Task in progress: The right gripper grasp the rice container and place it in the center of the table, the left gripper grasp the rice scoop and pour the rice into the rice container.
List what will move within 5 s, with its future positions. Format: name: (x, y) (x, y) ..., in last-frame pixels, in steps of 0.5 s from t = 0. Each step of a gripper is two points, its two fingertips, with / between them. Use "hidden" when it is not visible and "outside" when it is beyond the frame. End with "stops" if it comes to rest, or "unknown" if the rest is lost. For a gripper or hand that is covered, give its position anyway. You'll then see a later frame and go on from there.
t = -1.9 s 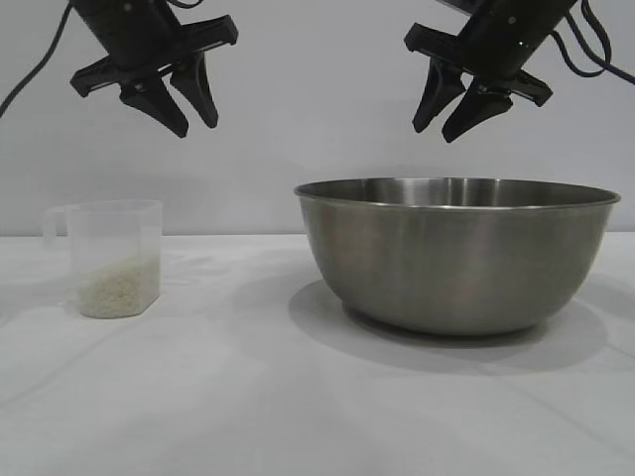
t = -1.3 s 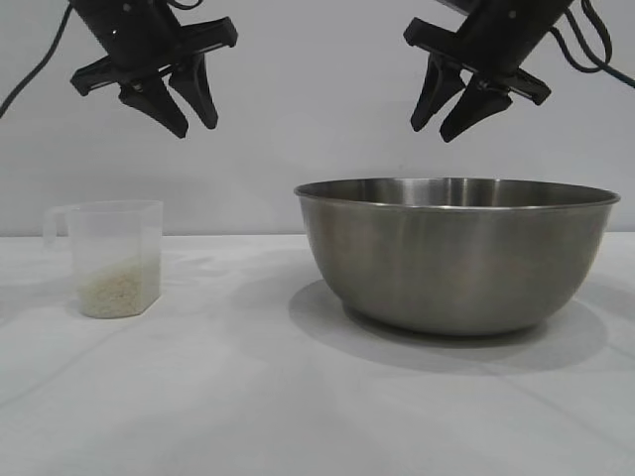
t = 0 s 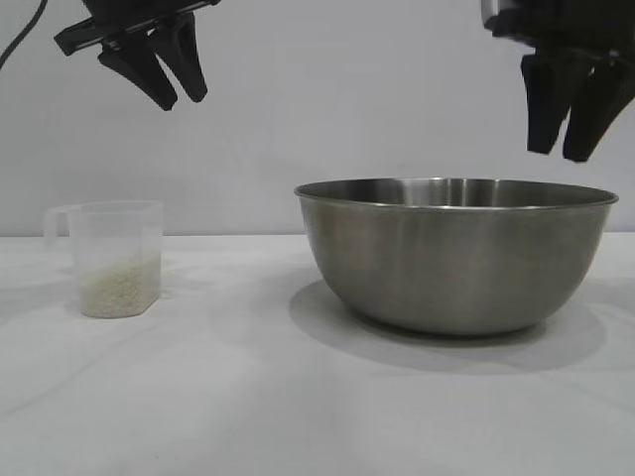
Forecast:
stainless steel bowl: (457, 254) (457, 254) (457, 254) (431, 256) (373, 261) (357, 263) stops
right gripper: (539, 151)/(575, 160) (549, 195)/(581, 202) (554, 220)/(571, 223) (530, 224)/(542, 227) (482, 228)/(493, 231) (445, 167)/(484, 177) (494, 107)/(546, 113) outside outside outside outside

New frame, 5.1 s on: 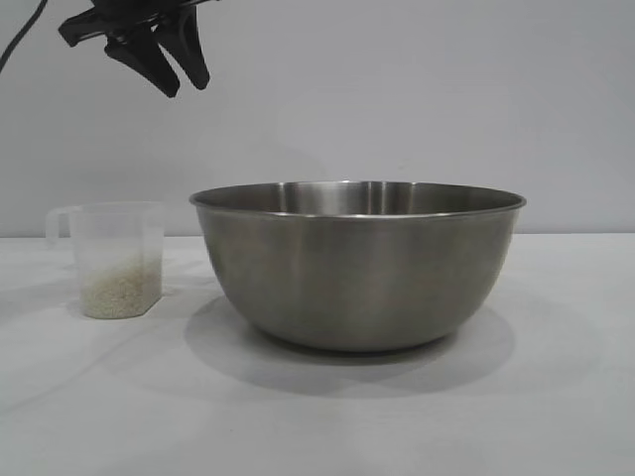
left gripper: (173, 95)/(202, 87) (175, 88)/(202, 82) (147, 43)/(179, 45) (18, 82)/(59, 81) (0, 158)/(24, 151) (5, 263)/(17, 237) (32, 267)/(36, 229) (59, 250)/(69, 218) (60, 245)/(73, 219) (77, 254)/(96, 236) (79, 254)/(99, 239)

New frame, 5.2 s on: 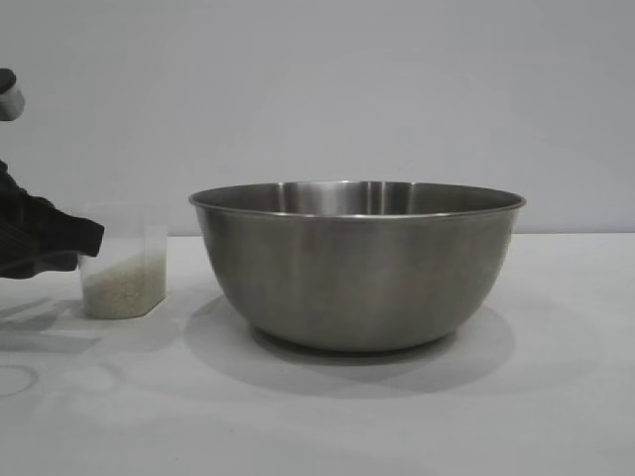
clear plastic measuring cup: (118, 259) (119, 259) (121, 259) (123, 259) (149, 220) (185, 167) (229, 117) (288, 109) (332, 100) (323, 147) (318, 141)
left gripper: (79, 254)/(100, 241) (80, 253)/(103, 239) (83, 251)/(106, 236) (84, 248)/(108, 234) (114, 201)/(133, 188) (156, 137)/(167, 123) (206, 74)/(212, 60) (284, 55)/(292, 41) (334, 39)/(349, 24) (346, 85)/(361, 72) (334, 82)/(346, 69)

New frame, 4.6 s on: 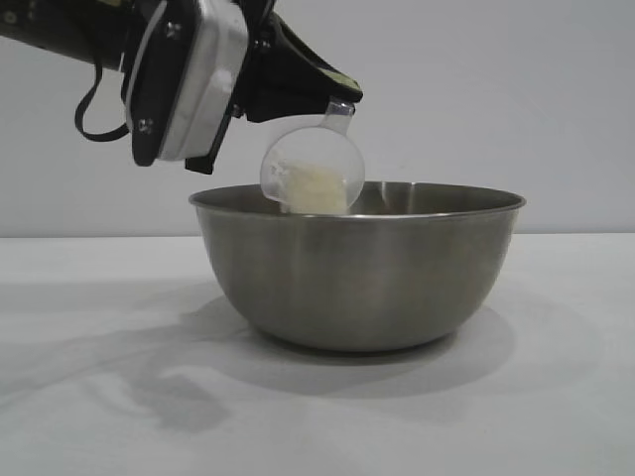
clear plastic measuring cup: (314, 169) (320, 131) (326, 93) (232, 103) (122, 153) (86, 212) (80, 236) (76, 250) (72, 261) stops
left gripper: (345, 107)/(359, 95) (330, 73)/(341, 59) (314, 39)/(322, 23) (224, 77)/(238, 72) (101, 130)/(121, 124) (64, 186)/(84, 177) (42, 210)/(58, 198) (18, 226)/(27, 211) (0, 238)/(4, 220) outside outside

